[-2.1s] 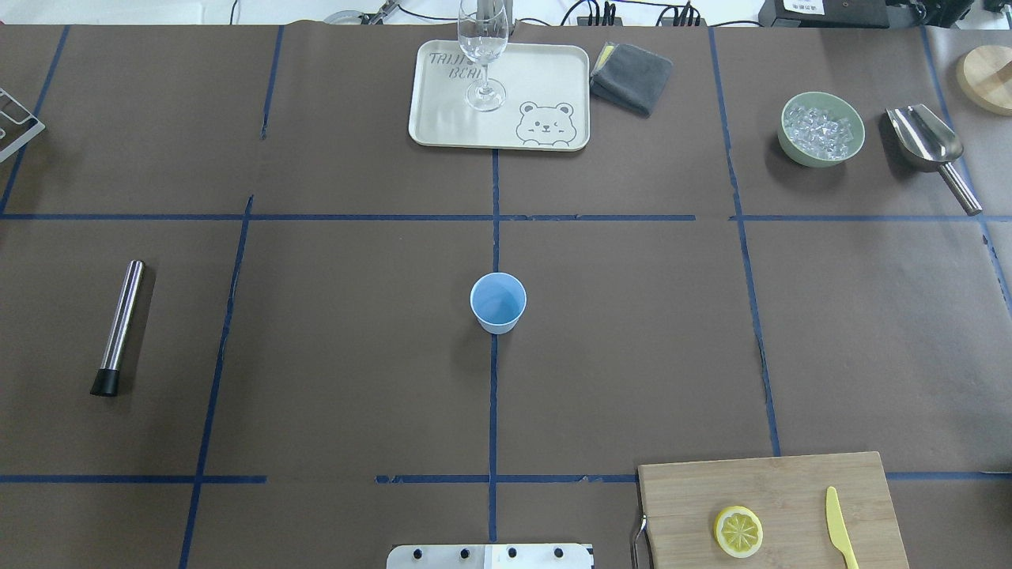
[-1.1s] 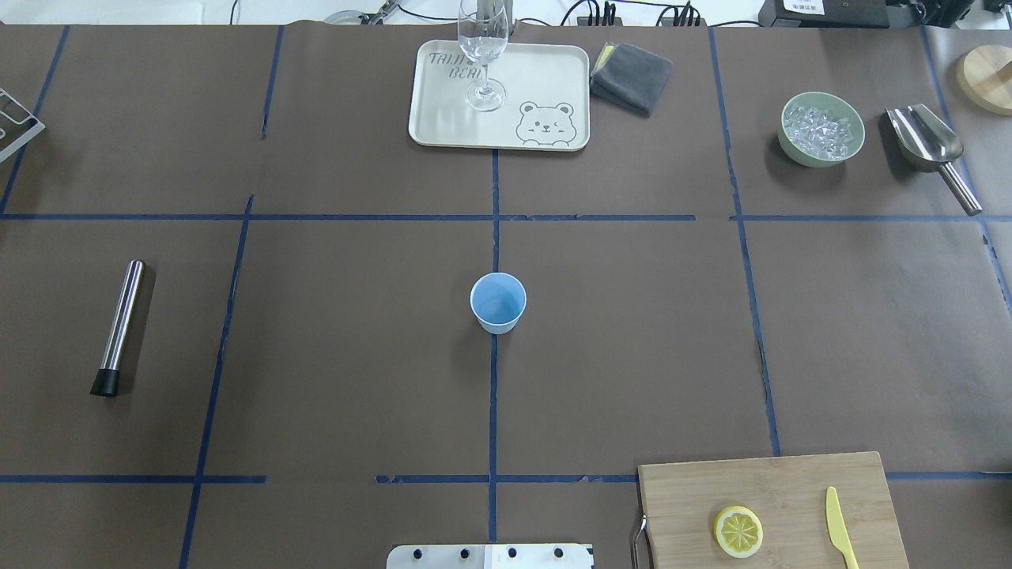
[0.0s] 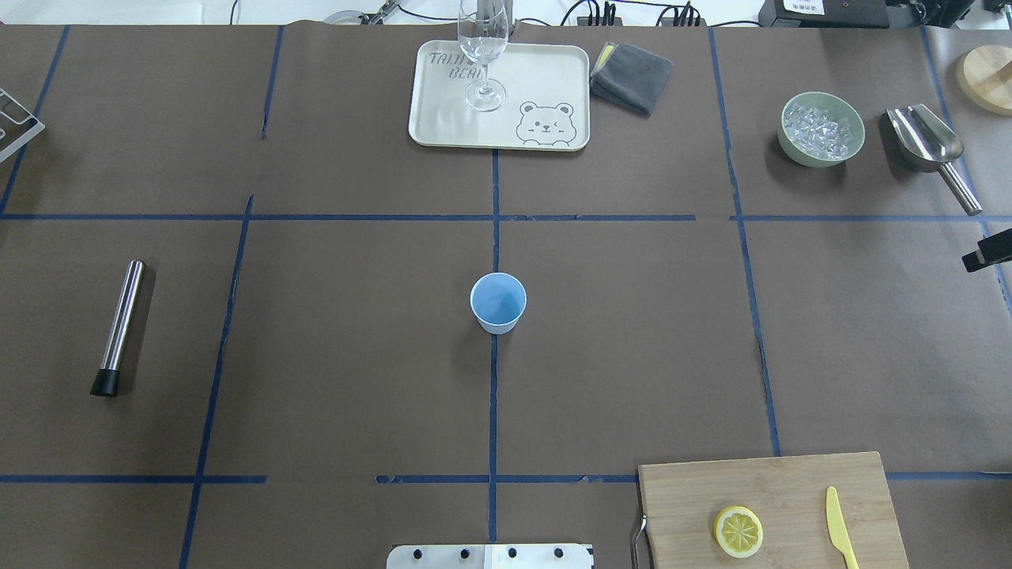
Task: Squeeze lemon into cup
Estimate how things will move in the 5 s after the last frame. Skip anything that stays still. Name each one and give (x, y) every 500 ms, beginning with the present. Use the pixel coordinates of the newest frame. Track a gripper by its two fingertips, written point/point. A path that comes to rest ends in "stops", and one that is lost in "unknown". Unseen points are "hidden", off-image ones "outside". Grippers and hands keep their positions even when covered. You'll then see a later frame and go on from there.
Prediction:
lemon slice: (738, 531) (738, 531) (738, 531) (738, 531) (738, 531) (738, 531) (737, 530) (736, 528) (735, 523) (734, 515) (727, 500)
lemon slice: (737, 531) (737, 531) (737, 531) (737, 531) (737, 531) (737, 531) (735, 530) (734, 528) (730, 524) (724, 517) (719, 511)
robot's right gripper: (967, 266)/outside (858, 332)/(919, 321) (754, 435)/(819, 426) (713, 523)/(779, 512) (710, 540)/(775, 532) (704, 540)/(768, 532) (707, 534)/(768, 528) (710, 528)/(762, 524) (714, 519)/(756, 516) (715, 509)/(756, 507) (712, 502)/(753, 500)

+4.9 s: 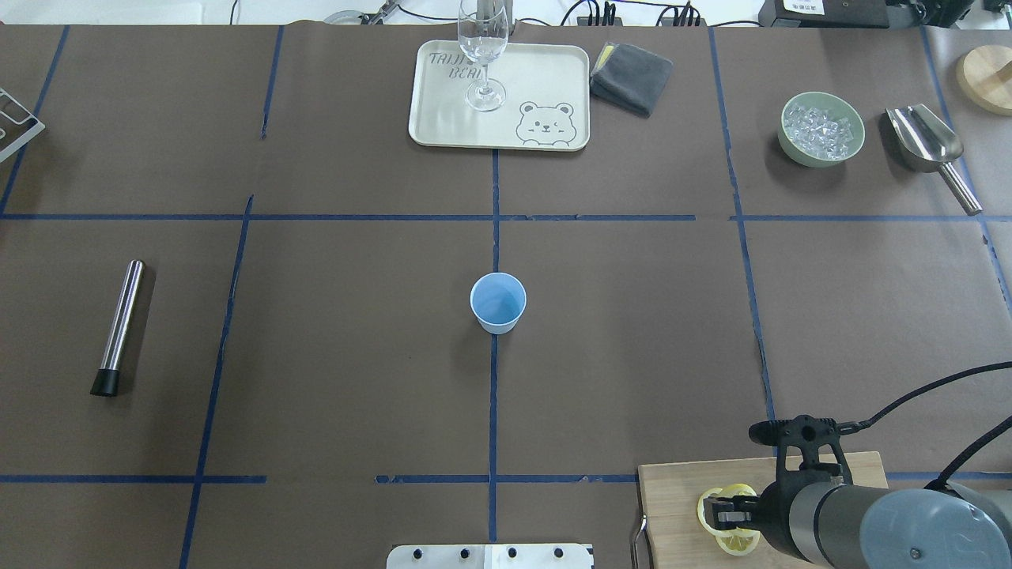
lemon slice: (734, 507) (682, 452) (627, 396) (544, 326) (497, 289) (498, 296) (498, 305) stops
robot's left gripper: outside outside outside outside outside outside outside outside (50, 253)/(109, 250) (89, 293)/(147, 293) (104, 302)/(160, 304)
robot's right gripper: (713, 504)/(754, 502) (687, 470)/(728, 470) (599, 386)/(640, 391) (508, 298)/(549, 311) (479, 276)/(520, 290) (481, 284)/(523, 298) (479, 287)/(526, 303) (484, 284)/(539, 303) (585, 269)/(648, 284) (628, 274)/(691, 285) (631, 276)/(694, 286)

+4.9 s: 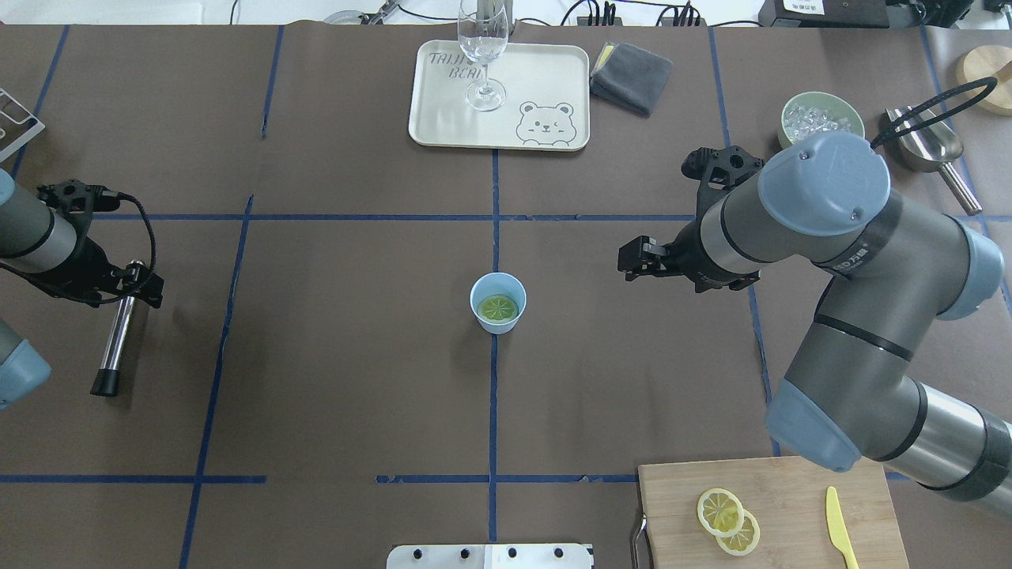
steel muddler with black tip: (119, 327) (120, 327) (147, 313) (228, 276) (363, 243) (461, 222) (485, 224) (506, 229) (509, 246) (509, 260) (509, 266)
robot's left gripper: (101, 302)/(159, 304) (120, 304)/(154, 306) (142, 296)/(159, 298) (239, 244)/(256, 249) (391, 204)/(407, 213) (477, 191)/(496, 202) (488, 187)/(508, 198) (509, 203)/(529, 213) (512, 220)/(531, 230) (509, 234)/(527, 244) (509, 241)/(527, 252)
robot's right gripper: (631, 276)/(694, 286) (629, 275)/(692, 285) (629, 275)/(693, 285) (636, 277)/(699, 287) (653, 276)/(716, 287) (713, 258)/(777, 264) (728, 256)/(793, 260) stops

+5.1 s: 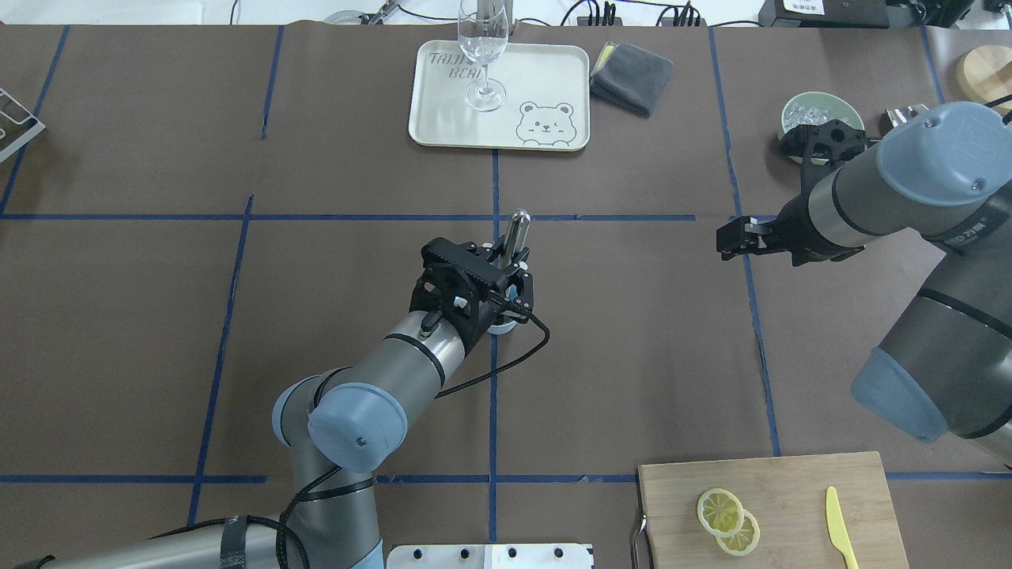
steel muddler with black tip: (509, 267) (514, 243) (519, 220) (492, 187) (387, 188) (258, 200) (177, 235) (108, 277) (84, 294) (85, 300) (86, 302)
robot's left gripper: (509, 242)/(527, 252) (513, 241)/(531, 252) (524, 198)/(543, 212) (496, 158)/(516, 172) (395, 156)/(412, 168) (264, 170)/(279, 181) (130, 226)/(146, 232) (80, 270)/(99, 273) (89, 269)/(108, 271) (88, 276)/(107, 278) (88, 279)/(107, 280)
robot's right gripper: (726, 254)/(791, 259) (724, 254)/(789, 259) (726, 252)/(791, 257) (735, 250)/(800, 256) (736, 251)/(801, 256) (737, 251)/(802, 257) (743, 254)/(809, 259) (757, 254)/(822, 258) stops

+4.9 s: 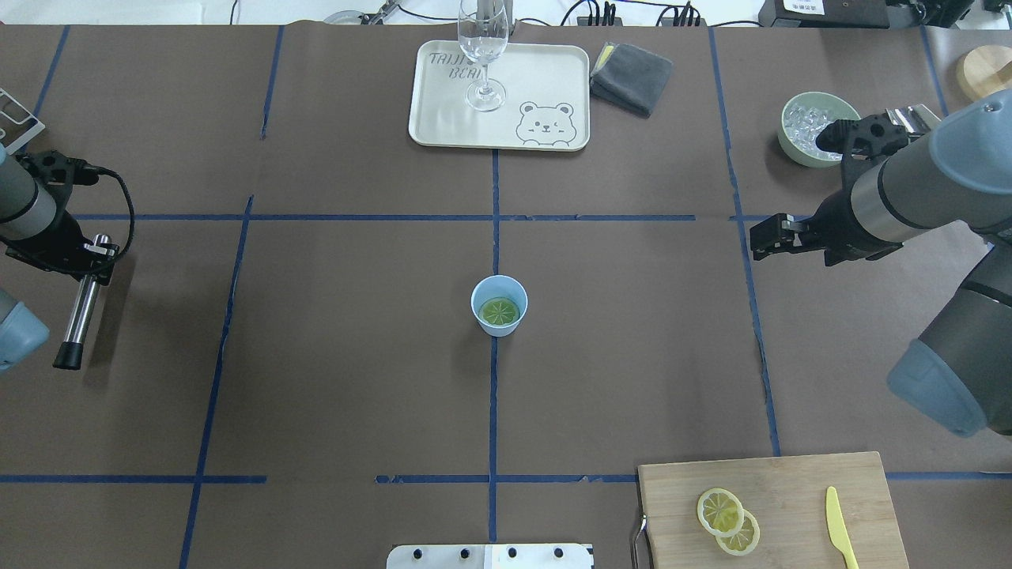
robot's left gripper: (88, 279)/(107, 280) (85, 280)/(107, 282) (67, 273)/(125, 279) (23, 217)/(84, 226) outside outside outside outside outside outside outside
robot's right gripper: (757, 254)/(823, 259) (756, 254)/(822, 259) (757, 253)/(822, 257) (809, 239)/(875, 239) (939, 220)/(1002, 214) outside outside outside outside stops

